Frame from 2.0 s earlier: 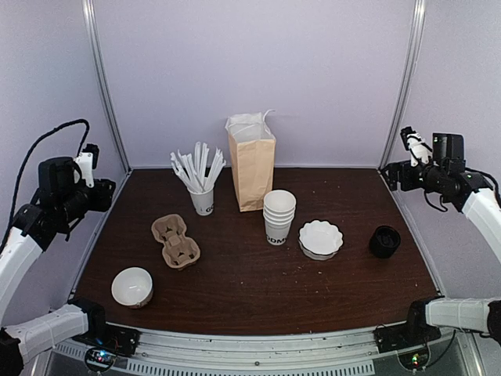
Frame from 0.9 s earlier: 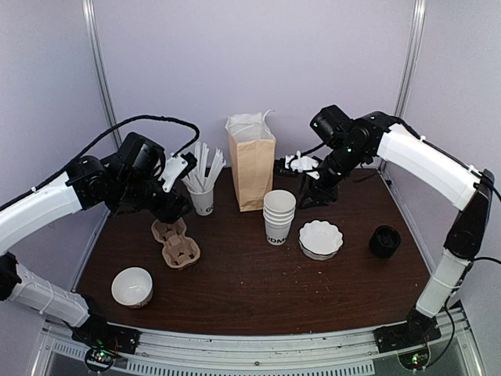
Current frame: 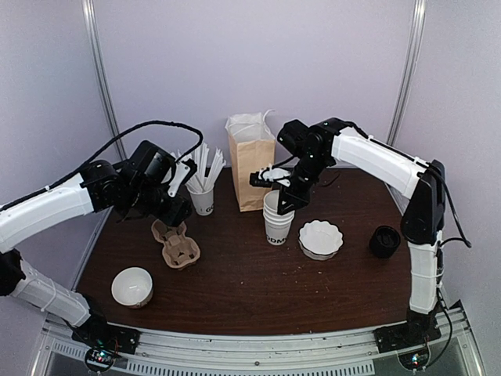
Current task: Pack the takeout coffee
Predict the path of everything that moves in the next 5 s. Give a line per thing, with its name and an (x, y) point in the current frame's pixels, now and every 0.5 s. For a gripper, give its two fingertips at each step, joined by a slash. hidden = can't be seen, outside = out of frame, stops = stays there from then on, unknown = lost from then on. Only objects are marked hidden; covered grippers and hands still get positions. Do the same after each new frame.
white paper cup: (279, 211) (282, 211) (281, 213) (280, 200) (281, 198) (281, 197) (283, 191) (301, 181) (300, 237) (279, 269) (273, 275)
stack of white paper cups: (278, 220) (280, 220) (280, 223) (278, 211) (279, 209) (278, 211) stops
robot's left gripper: (176, 203)/(190, 212) (188, 206)/(202, 215) (209, 209)/(224, 212) (236, 208)/(250, 206) (252, 198)/(265, 193) (258, 204)/(270, 198) (260, 202)/(272, 196) (247, 188)/(260, 187) (223, 192)/(236, 203) (206, 186)/(222, 196) (205, 183)/(221, 192)
robot's right gripper: (280, 214)/(280, 210) (280, 215)/(280, 214) (280, 210)/(280, 210) (281, 196)/(281, 196) (281, 198)/(281, 198) (281, 196)/(281, 196) (283, 191)/(283, 191) (305, 180)/(305, 180) (310, 238)/(310, 238) (284, 271)/(284, 271) (276, 283)/(276, 282)

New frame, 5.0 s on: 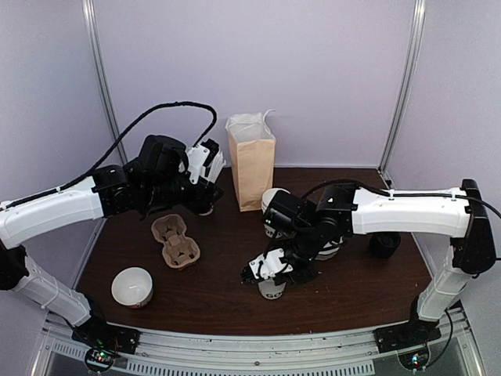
black cup lid: (386, 238) (386, 238) (386, 238) (386, 238) (386, 238) (386, 238) (386, 237) (387, 232) (389, 227) (364, 204) (330, 198)
robot's left gripper: (206, 183)/(222, 192) (208, 184)/(224, 194) (210, 185)/(226, 198) (223, 202)/(237, 214) (228, 205)/(241, 216) (228, 205)/(241, 216) (228, 205)/(241, 216) (229, 205)/(242, 217) (230, 205)/(243, 216) (256, 194)/(268, 210) (288, 179)/(299, 199)
robot's right gripper: (277, 285)/(276, 281) (295, 275)/(288, 258) (356, 227)/(359, 219) (382, 250)/(388, 242) (380, 249)/(384, 243) (379, 248)/(382, 243) (380, 244)/(381, 243) (382, 240)/(382, 239) (383, 237)/(383, 236) (362, 209)/(362, 209) (333, 204)/(333, 203)

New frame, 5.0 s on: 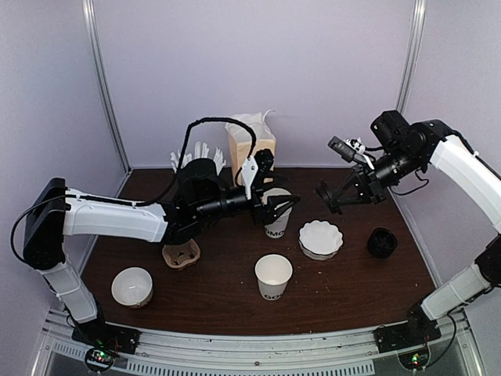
black cup lid: (328, 197) (326, 193) (324, 189) (325, 188) (326, 186) (295, 186) (258, 220) (253, 249) (261, 259) (266, 263) (269, 263)
robot's left gripper: (289, 178)/(299, 198) (292, 169)/(305, 194) (305, 176)/(320, 208) (315, 178)/(333, 209) (316, 177)/(333, 205) (284, 178)/(302, 204) (247, 209)/(258, 237) (241, 244)/(248, 270) (247, 250)/(253, 275) (261, 250)/(266, 274) (258, 253)/(263, 278)
robot's right gripper: (332, 203)/(332, 203) (331, 195)/(331, 194) (330, 193)/(330, 193) (331, 193)/(330, 193) (333, 195)/(330, 192) (361, 188)/(360, 176) (357, 213)/(360, 200) (350, 227)/(352, 213) (348, 233)/(351, 220) (348, 238)/(351, 224) (349, 238)/(352, 224)

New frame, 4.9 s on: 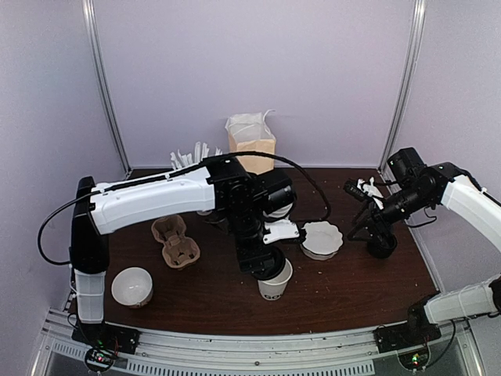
robot's left gripper: (258, 252)/(263, 276) (262, 253)/(267, 277) (263, 254)/(268, 279) (265, 250)/(272, 282) (244, 221)/(253, 258) (227, 233)/(248, 249) (234, 240)/(257, 250) (242, 247)/(264, 255) (245, 254)/(265, 261) (248, 255)/(267, 262) (251, 255)/(269, 261)
robot's right gripper: (348, 238)/(351, 225) (349, 238)/(352, 224) (349, 239)/(352, 225) (349, 239)/(352, 225) (345, 229)/(349, 217) (315, 250)/(317, 241) (302, 255)/(305, 251) (299, 262)/(301, 261) (294, 267)/(296, 266) stops

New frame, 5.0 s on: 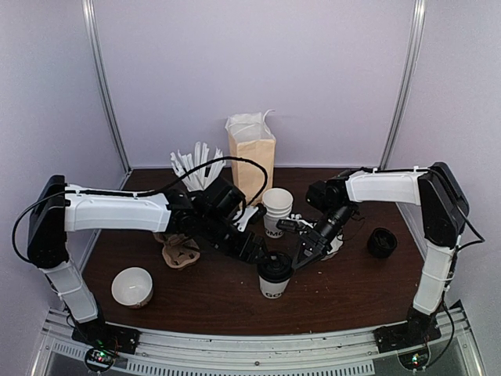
robot's left gripper: (252, 255)/(269, 260) (250, 258)/(267, 262) (254, 256)/(270, 262) (253, 251)/(268, 260) (252, 243)/(267, 255) (258, 249)/(274, 260) (258, 254)/(273, 264) stops
robot's right gripper: (294, 269)/(296, 269) (293, 271)/(295, 272) (296, 270)/(299, 270) (294, 255)/(297, 251) (308, 248)/(310, 239) (312, 276)/(312, 261) (301, 281)/(301, 270) (294, 277)/(296, 274) (292, 273)/(294, 273) (292, 268)/(294, 269) (293, 266)/(296, 267)

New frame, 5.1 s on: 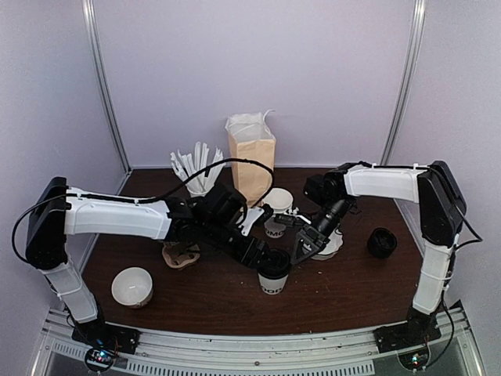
robot's left gripper: (258, 252)/(273, 261) (259, 231)/(275, 244) (242, 255)/(259, 270) (246, 261)/(262, 276) (237, 251)/(255, 265) (236, 253)/(255, 262) (244, 256)/(262, 261) (241, 261)/(258, 265) stops
robot's right gripper: (293, 263)/(296, 263) (299, 252)/(302, 248) (289, 246)/(289, 236) (285, 260)/(284, 250) (294, 266)/(293, 256) (301, 263)/(300, 252) (292, 269)/(288, 249) (291, 274)/(284, 252) (288, 273)/(283, 252) (288, 274)/(284, 253) (288, 276)/(284, 256)

